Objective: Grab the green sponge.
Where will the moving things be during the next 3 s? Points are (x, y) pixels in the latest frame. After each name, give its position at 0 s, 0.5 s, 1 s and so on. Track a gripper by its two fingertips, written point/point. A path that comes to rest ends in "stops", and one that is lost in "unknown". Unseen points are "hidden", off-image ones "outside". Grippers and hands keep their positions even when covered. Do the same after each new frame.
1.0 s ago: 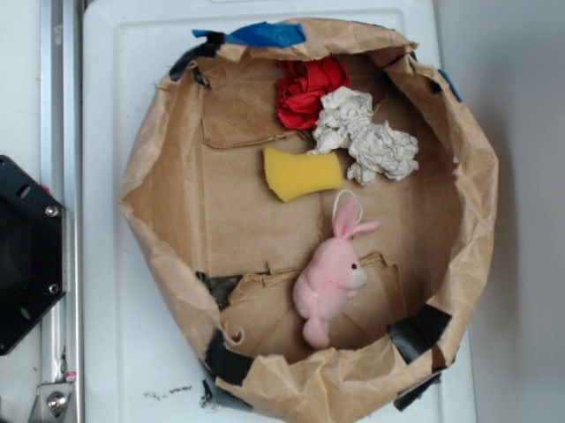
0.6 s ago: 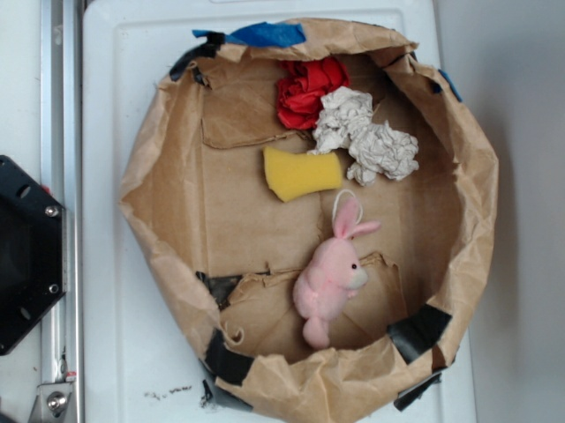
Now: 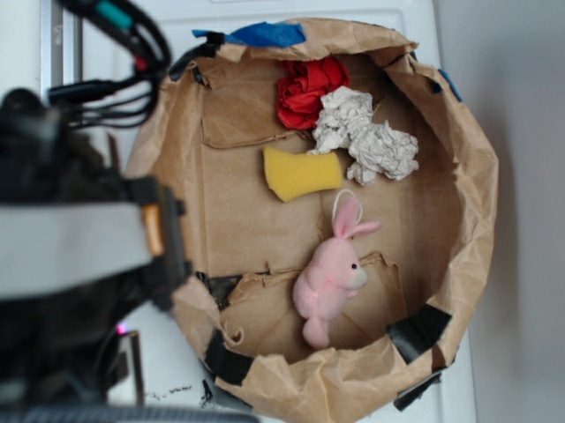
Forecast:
pink plush bunny: (331, 276) (331, 276) (331, 276) (331, 276) (338, 276) (353, 279) (366, 282)
robot's right gripper: (107, 180)/(128, 321) (224, 132)/(233, 239) (247, 120)/(261, 219) (250, 121)/(264, 219) (295, 130)/(310, 208) (336, 124)/(351, 195) (331, 141)/(340, 181)

